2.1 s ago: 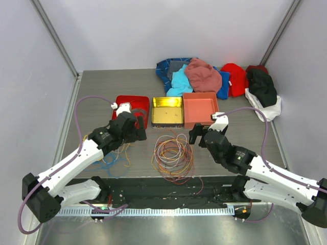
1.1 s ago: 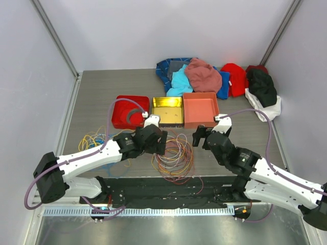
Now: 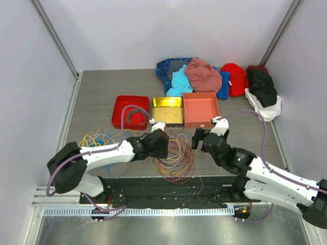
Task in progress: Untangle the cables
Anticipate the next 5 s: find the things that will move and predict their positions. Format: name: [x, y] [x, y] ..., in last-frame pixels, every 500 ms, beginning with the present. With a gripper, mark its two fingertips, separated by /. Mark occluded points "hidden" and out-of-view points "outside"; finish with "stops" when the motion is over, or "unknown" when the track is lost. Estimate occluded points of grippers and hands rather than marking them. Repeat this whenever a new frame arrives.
robot's left gripper: [159, 151]/[168, 152] [163, 152]/[170, 153] [160, 153]/[168, 153] [163, 153]/[165, 153] [159, 135]/[160, 135] [150, 106]/[151, 106] [154, 138]/[154, 138] [146, 153]/[151, 153] [152, 159]/[155, 159] [151, 158]/[157, 158] [150, 160]/[155, 160]
robot's right gripper: [193, 138]/[211, 138] [193, 139]/[211, 139] [193, 140]/[211, 140] [193, 140]/[211, 140] [193, 139]/[210, 140] [188, 137]/[204, 136] [183, 152]/[197, 150] [179, 151]/[190, 149] stops

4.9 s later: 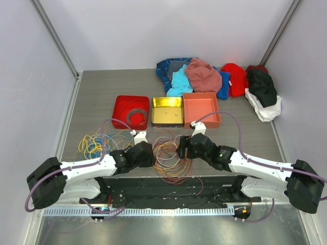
yellow cable: [169, 158] [169, 158] [166, 157] [159, 142] [156, 124] [156, 118] [157, 117] [157, 112] [158, 102] [142, 87] [154, 89]
white cable: [169, 151] [169, 151] [167, 151] [159, 148] [155, 145] [155, 144] [155, 143] [157, 146] [160, 153] [163, 154] [164, 155]
red cable: [173, 160] [173, 160] [172, 160] [166, 160] [163, 159] stops
thin dark cable: [171, 157] [171, 157] [170, 157] [165, 158] [162, 157] stops
robot's left gripper: [150, 160]/[155, 159] [152, 160]/[155, 160] [150, 152]/[150, 152] [143, 115]/[143, 115] [143, 86]/[143, 86] [145, 81]/[145, 81] [145, 81]/[145, 81] [145, 81]/[145, 81] [135, 63]/[135, 63] [116, 35]/[116, 35] [140, 38]/[140, 38]
robot's right gripper: [177, 151]/[189, 149] [177, 151]/[189, 149] [178, 151]/[190, 149] [177, 141]/[191, 139] [175, 136]/[188, 133] [166, 130]/[179, 126] [169, 134]/[175, 132] [170, 136]/[177, 134] [187, 145]/[187, 145] [197, 159]/[197, 159] [189, 147]/[200, 149]

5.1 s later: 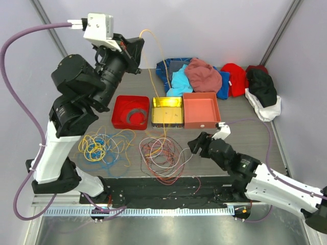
yellow cable: [157, 90] [159, 84] [162, 82] [165, 90] [166, 98] [167, 107] [167, 110] [168, 114] stops
robot's left gripper: [141, 38]/[141, 38] [148, 34]/[148, 34] [150, 36]/[151, 36] [150, 42]/[151, 42] [154, 55]/[154, 55] [153, 84]/[153, 84] [161, 94]/[161, 94] [168, 107]/[168, 107] [163, 116]/[163, 116] [162, 103]/[162, 103] [166, 110]/[166, 110]
robot's right gripper: [189, 143]/[200, 145] [201, 133]/[212, 135] [204, 134]/[216, 136] [207, 135]/[219, 137] [208, 136]/[219, 138] [207, 138]/[218, 139] [205, 139]/[216, 140] [204, 139]/[215, 140] stops

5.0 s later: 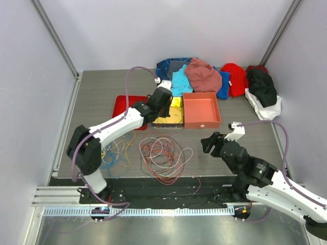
yellow cable: [121, 146] [121, 146] [121, 146] [121, 146] [121, 146] [121, 146] [121, 146] [121, 146] [121, 146] [121, 146] [133, 138]
coiled yellow cable: [92, 147] [92, 147] [92, 147] [92, 147] [92, 147] [92, 147] [92, 147] [92, 147] [92, 147] [92, 147] [104, 147]
blue cable: [104, 156] [104, 156] [104, 156] [104, 156] [104, 156] [104, 156] [104, 156] [104, 156] [104, 156] [104, 156] [113, 156]
white cable: [107, 149] [107, 149] [107, 149] [107, 149] [107, 149] [107, 149] [107, 149] [107, 149] [107, 149] [107, 149] [119, 149]
robot's left gripper: [165, 110]/[165, 110] [169, 101]/[169, 101] [167, 113]/[170, 113] [157, 96]/[171, 97] [142, 130]/[158, 129] [141, 142]/[157, 140] [129, 141]/[146, 138] [112, 146]/[127, 138] [122, 146]/[132, 141] [126, 144]/[126, 144] [139, 116]/[139, 116]
robot's right gripper: [202, 140]/[213, 141] [202, 140]/[213, 141] [202, 141]/[213, 142] [200, 141]/[212, 141] [192, 144]/[206, 145] [179, 157]/[192, 155] [173, 153]/[185, 150] [167, 153]/[179, 149] [170, 150]/[182, 147] [172, 152]/[184, 149] [173, 149]/[185, 146]

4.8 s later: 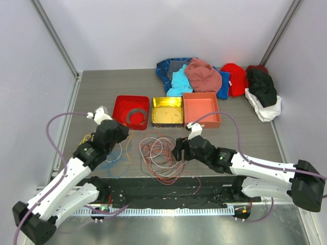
yellow cable: [123, 143] [145, 133] [161, 126] [164, 126] [164, 128] [163, 133] [172, 133] [180, 132] [184, 132] [199, 119] [232, 97]
coiled yellow cable: [94, 146] [114, 148] [130, 148] [134, 148] [134, 148] [134, 148] [134, 147] stops
blue cable: [105, 156] [121, 157] [135, 158] [140, 158] [140, 158] [141, 158] [143, 157] stops
white cable: [110, 148] [129, 150] [144, 151] [149, 151] [149, 151] [150, 151] stops
robot's left gripper: [127, 127]/[127, 127] [165, 111]/[165, 111] [180, 95]/[180, 95] [179, 101]/[179, 101] [178, 102]/[178, 102] [155, 119]/[161, 121] [137, 136]/[154, 137] [154, 148]/[169, 152] [165, 150]/[171, 152] [154, 148]/[154, 148] [132, 166]/[133, 166]
robot's right gripper: [172, 152]/[185, 148] [174, 147]/[186, 143] [177, 146]/[188, 143] [166, 144]/[176, 140] [161, 137]/[168, 134] [174, 128]/[174, 128] [191, 119]/[191, 119] [194, 117]/[194, 117] [192, 118]/[192, 118] [200, 107]/[200, 107] [219, 77]/[219, 77]

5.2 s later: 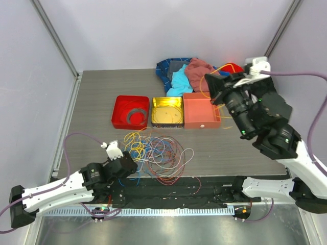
yellow cable: [218, 94] [182, 100] [174, 100] [169, 102] [167, 107] [167, 114] stops
white cable: [152, 151] [152, 151] [152, 151] [152, 151] [152, 151] [152, 151] [152, 152] [151, 156] [151, 161] stops
robot's left gripper: [128, 167]/[136, 164] [125, 168]/[141, 163] [125, 167]/[141, 162] [125, 167]/[141, 162] [125, 167]/[141, 162] [126, 166]/[141, 162] [127, 166]/[143, 162] [127, 166]/[143, 162] [123, 151]/[139, 147] [119, 141]/[138, 137] [131, 139]/[142, 136]
robot's right gripper: [206, 74]/[206, 74] [183, 70]/[183, 70] [174, 71]/[174, 71] [166, 71]/[166, 71] [161, 80]/[161, 80] [166, 104]/[166, 104] [160, 100]/[160, 100] [159, 104]/[170, 102] [169, 105]/[181, 104] [172, 139]/[182, 136] [173, 139]/[183, 137]

